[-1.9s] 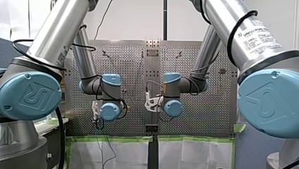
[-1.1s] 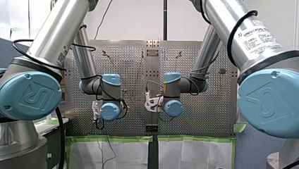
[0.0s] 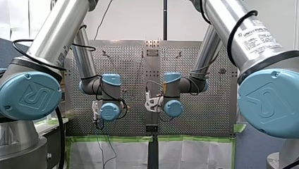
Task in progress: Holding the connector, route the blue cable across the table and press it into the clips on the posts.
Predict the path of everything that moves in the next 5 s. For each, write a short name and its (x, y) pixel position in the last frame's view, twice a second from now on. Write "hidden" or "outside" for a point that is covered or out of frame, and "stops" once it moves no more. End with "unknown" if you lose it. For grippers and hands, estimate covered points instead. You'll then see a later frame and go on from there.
blue cable with connector: (117, 133) (117, 133) (117, 133) (117, 133) (117, 133) (117, 133) (116, 134) (115, 136) (116, 136) (114, 133) (112, 126)
robot's left gripper: (122, 102) (122, 102) (122, 102) (122, 102) (122, 102) (122, 102) (122, 104) (122, 104) (122, 104) (118, 103) (115, 91)
robot's right gripper: (160, 101) (160, 101) (160, 101) (160, 101) (160, 101) (160, 101) (156, 113) (157, 122) (157, 122) (156, 114) (150, 93)

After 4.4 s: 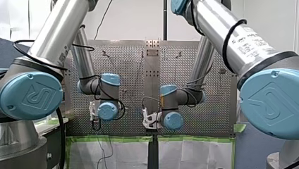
blue cable with connector: (114, 134) (113, 127) (111, 120) (110, 114) (110, 110) (109, 108) (108, 107) stops
robot's left gripper: (119, 104) (116, 93) (109, 82) (105, 67) (103, 55) (103, 53) (100, 51) (96, 51) (95, 53) (94, 53) (96, 56)
robot's right gripper: (157, 118) (151, 98) (147, 77) (143, 67) (139, 67) (135, 61) (133, 61) (130, 61) (128, 60) (127, 52) (129, 56)

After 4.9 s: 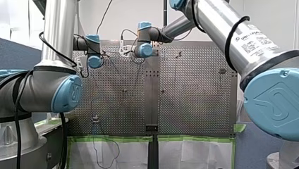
robot's left gripper: (95, 56) (94, 56) (93, 60) (94, 62) (94, 62) (97, 56) (103, 47) (109, 48) (112, 51) (113, 52) (113, 54)
robot's right gripper: (128, 54) (130, 56) (130, 57) (132, 63) (132, 63) (132, 64) (132, 64) (135, 64) stops

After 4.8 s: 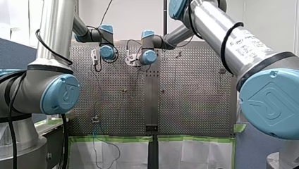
blue cable with connector: (110, 107) (110, 108) (110, 108) (110, 109) (110, 110) (111, 112) (110, 113) (109, 115) stops
robot's left gripper: (113, 54) (113, 54) (113, 55) (112, 55) (112, 56) (112, 65) (112, 71) (112, 78) (113, 85) (113, 90) (114, 90)
robot's right gripper: (135, 64) (135, 63) (135, 64) (136, 64) (137, 65) (138, 71) (138, 79) (139, 84) (137, 87) (138, 90) (141, 89)

